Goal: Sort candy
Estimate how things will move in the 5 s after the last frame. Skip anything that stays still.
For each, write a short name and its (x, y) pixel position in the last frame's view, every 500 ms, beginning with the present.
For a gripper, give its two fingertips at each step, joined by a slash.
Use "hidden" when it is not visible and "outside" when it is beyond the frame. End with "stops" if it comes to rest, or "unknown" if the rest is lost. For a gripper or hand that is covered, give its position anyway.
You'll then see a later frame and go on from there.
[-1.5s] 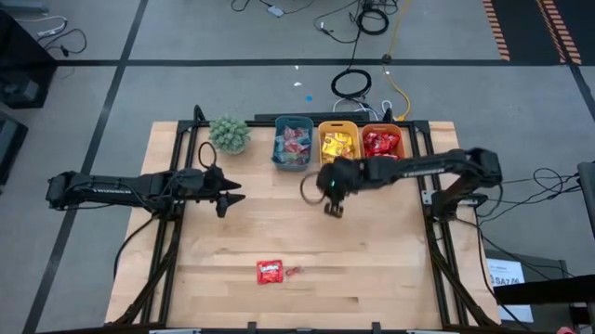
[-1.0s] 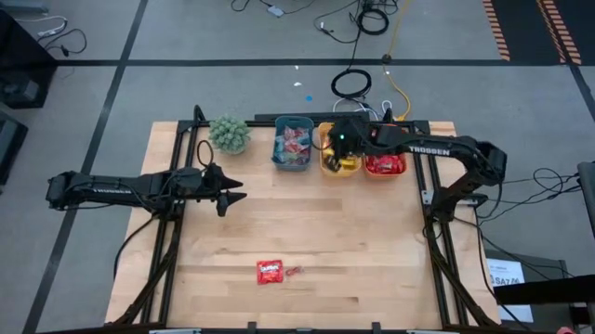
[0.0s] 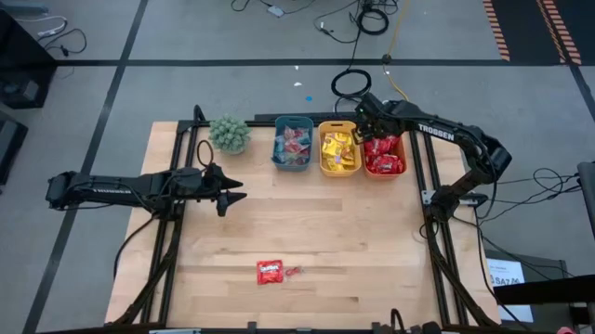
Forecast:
red Skittles packet: (270, 272) (270, 272) (270, 272) (270, 272) (270, 272) (270, 272) (270, 272) (270, 272) (270, 272) (270, 272) (287, 277)
small red wrapped candy: (294, 271) (294, 271) (294, 271) (294, 271) (294, 271) hidden (281, 167) (285, 156) (290, 146) stops
robot's left gripper: (244, 185)/(247, 195) (244, 185)/(247, 195) (244, 185)/(247, 195) (244, 185)/(247, 195) (243, 185)/(247, 195) (243, 184)/(247, 194) (243, 183)/(247, 194) (242, 182)/(248, 196) (245, 191)/(249, 207) (261, 227)/(263, 248) (278, 252)/(280, 273)
robot's right gripper: (368, 135)/(380, 131) (368, 136)/(382, 132) (321, 161)/(328, 151) (310, 239)/(305, 224) (293, 276)/(291, 267) (290, 237)/(290, 236) (277, 148)/(278, 147) (283, 134)/(290, 127) (306, 161)/(314, 152) (327, 199)/(334, 188) (356, 253)/(361, 244)

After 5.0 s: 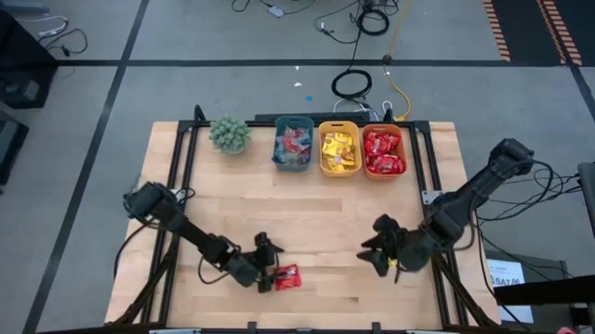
red Skittles packet: (287, 277) (294, 276) (300, 275) (328, 230) (362, 174) (373, 155) (379, 146) stops
robot's left gripper: (278, 252)/(280, 273) (297, 248)/(302, 269) (299, 261)/(301, 282) (312, 258)/(312, 260) (359, 177)/(359, 178) (385, 148)/(385, 151) (384, 139)/(386, 148) (373, 129)/(376, 139) (346, 148)/(348, 158) (294, 175)/(294, 185) (280, 181)/(278, 191)
robot's right gripper: (356, 253)/(361, 244) (370, 276)/(373, 266) (372, 278)/(375, 268) (368, 268)/(372, 258) (364, 255)/(369, 248) (355, 240)/(363, 237) (354, 240)/(362, 236) (364, 259)/(368, 247) (367, 241)/(372, 229) (360, 230)/(363, 218) (362, 205)/(363, 194)

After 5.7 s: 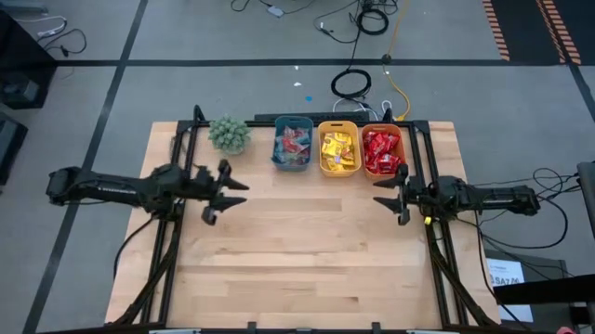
robot's left gripper: (251, 189)/(248, 200) (235, 200)/(231, 211) (228, 193)/(225, 204) (235, 199)/(232, 209) stops

